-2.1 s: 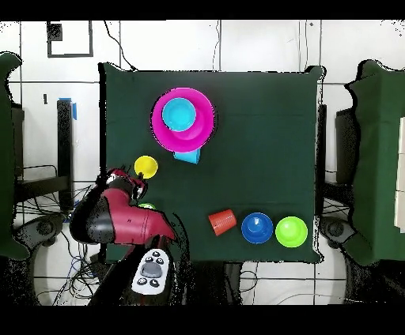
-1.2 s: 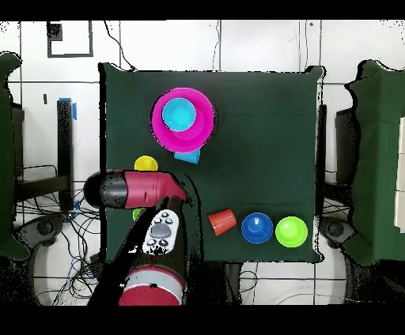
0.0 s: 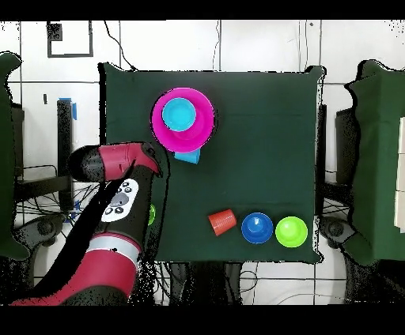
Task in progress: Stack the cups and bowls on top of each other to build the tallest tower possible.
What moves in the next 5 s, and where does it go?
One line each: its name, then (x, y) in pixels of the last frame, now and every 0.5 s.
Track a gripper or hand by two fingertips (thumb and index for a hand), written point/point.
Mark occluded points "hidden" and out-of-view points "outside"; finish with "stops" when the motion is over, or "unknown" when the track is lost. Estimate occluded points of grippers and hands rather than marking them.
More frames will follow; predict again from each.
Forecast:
yellow cup: hidden hidden (158, 156) (150, 156) (139, 157) hidden hidden hidden hidden hidden (161, 154)
robot gripper: (137, 157)/(147, 173) (146, 151)/(157, 167) (149, 150)/(158, 165) (142, 150)/(151, 165) (128, 150)/(137, 166) (113, 149)/(121, 166) (128, 147)/(127, 166) (129, 154)/(125, 173) (133, 157)/(127, 175) (156, 153)/(149, 171) (162, 145)/(154, 162)
human hand on the right: outside outside outside outside outside outside (338, 85)/(347, 93) (325, 118)/(326, 126) (320, 134)/(319, 144) (319, 136)/(316, 145) (321, 122)/(322, 131)

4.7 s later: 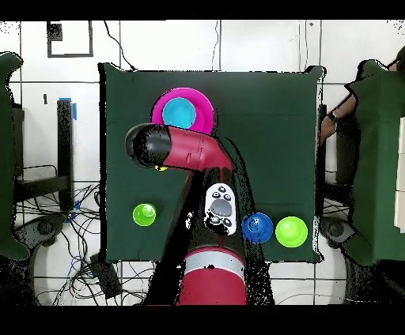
yellow cup: (160, 159) (162, 150) (162, 141) (163, 132) (166, 133) (167, 133) (167, 133) (165, 132) (171, 128) (173, 126) hidden
small yellow tool: hidden hidden hidden hidden hidden hidden hidden hidden hidden (333, 32) (321, 25)
robot gripper: (162, 150)/(154, 167) (163, 141)/(154, 158) (163, 131)/(154, 148) (163, 123)/(155, 140) (166, 124)/(158, 141) (167, 123)/(158, 141) (167, 121)/(157, 142) (147, 118)/(142, 143) (99, 113)/(102, 139) (73, 80)/(88, 92) (94, 66)/(108, 76)
human hand on the right: (320, 133)/(317, 143) (322, 114)/(325, 123) outside outside outside outside outside outside (333, 26)/(332, 34) (325, 65)/(324, 73) (316, 117)/(315, 127)
human hand on the left: outside outside outside outside outside outside outside outside outside (330, 30)/(336, 40) (320, 22)/(323, 28)

